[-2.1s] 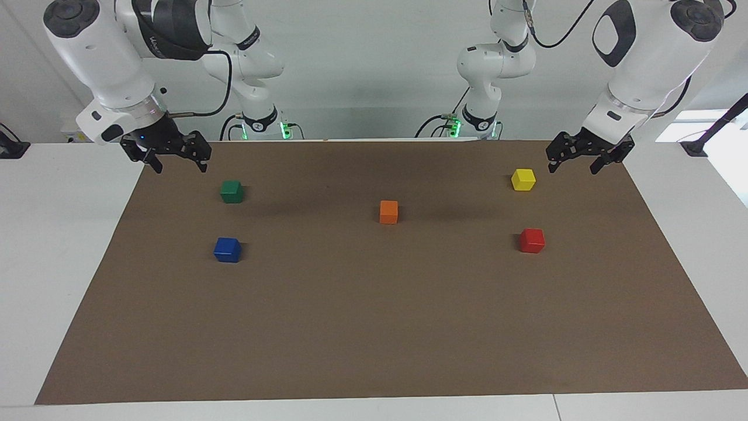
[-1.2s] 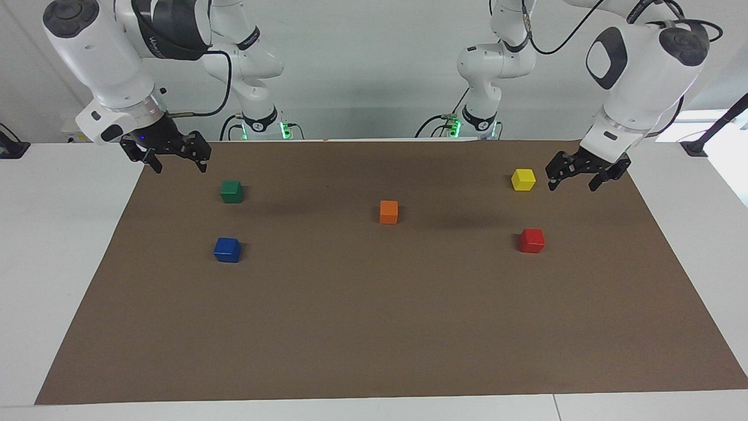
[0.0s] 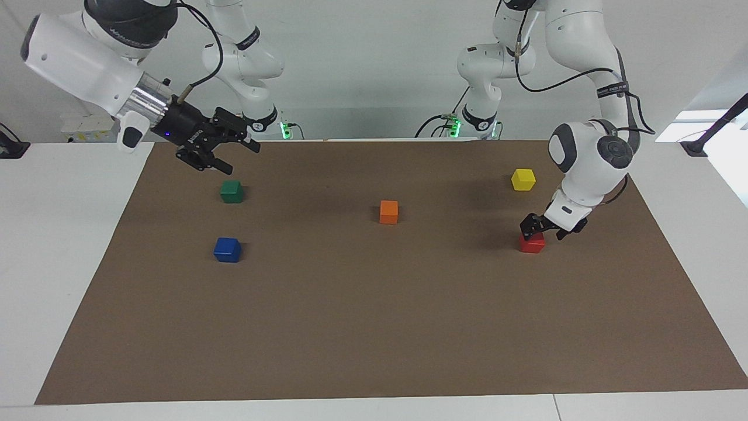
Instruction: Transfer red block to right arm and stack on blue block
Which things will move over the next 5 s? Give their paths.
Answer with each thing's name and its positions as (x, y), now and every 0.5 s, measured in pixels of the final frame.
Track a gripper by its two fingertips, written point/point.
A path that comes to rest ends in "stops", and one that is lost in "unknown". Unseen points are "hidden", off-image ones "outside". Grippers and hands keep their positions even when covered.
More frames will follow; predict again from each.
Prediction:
red block: (532, 241) (532, 241) (532, 241) (524, 224) (487, 175) (415, 150) (394, 159) (382, 155) (377, 157) (376, 159) (375, 163)
robot's left gripper: (526, 238)/(557, 238) (520, 243)/(551, 243) (520, 244)/(541, 244) (514, 230)/(529, 225) (469, 168)/(477, 156) (413, 165)/(408, 147) (397, 173)/(390, 155) (380, 167)/(377, 150) (378, 170)/(373, 154) (378, 172)/(373, 156) (394, 175)/(388, 156)
robot's right gripper: (235, 170)/(259, 149) (307, 172)/(306, 143) (348, 169)/(332, 143) (365, 168)/(340, 148) (374, 167)/(349, 148) (382, 167)/(359, 149) (384, 168)/(362, 152) (387, 169)/(365, 152) (388, 168)/(370, 154) (390, 168)/(378, 157) (394, 171)/(382, 161)

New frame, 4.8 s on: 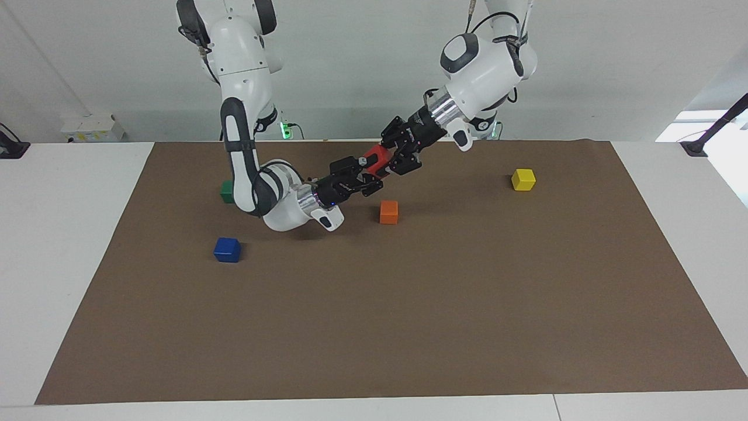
red block: (376, 160) (372, 168) (317, 176) (235, 199) (213, 214) (217, 234) (216, 239) (213, 240) (217, 240) stops
robot's left gripper: (379, 172)/(374, 156) (452, 177)/(444, 151) (508, 191)/(509, 170) (528, 187)/(549, 172) (539, 171)/(573, 164) (530, 171)/(565, 167) (531, 181)/(567, 178) (535, 181)/(573, 179) (534, 174)/(572, 174) stops
robot's right gripper: (391, 168)/(378, 157) (383, 177)/(376, 165) (321, 187)/(329, 175) (227, 207)/(248, 201) (201, 218)/(226, 218) (207, 239)/(230, 240) (207, 244)/(229, 245) (204, 245)/(224, 247) (207, 244)/(228, 246) stops

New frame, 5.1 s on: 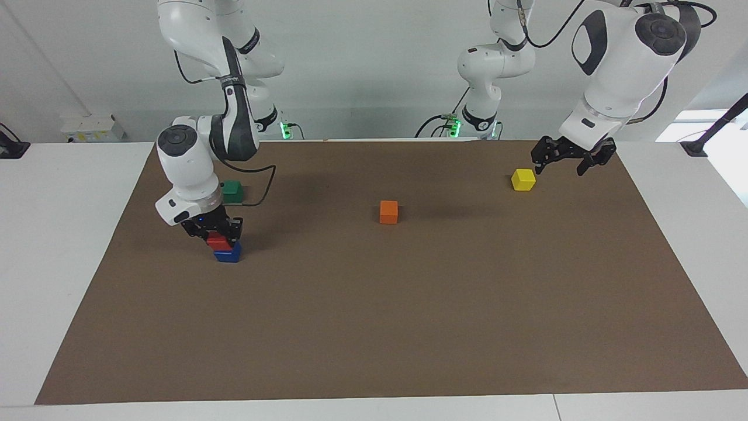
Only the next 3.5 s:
robot's right gripper: (210, 243)/(231, 245) (207, 242)/(234, 244) (198, 237)/(233, 240) (189, 194)/(228, 195) (175, 161)/(216, 160) (166, 166)/(208, 166) stops

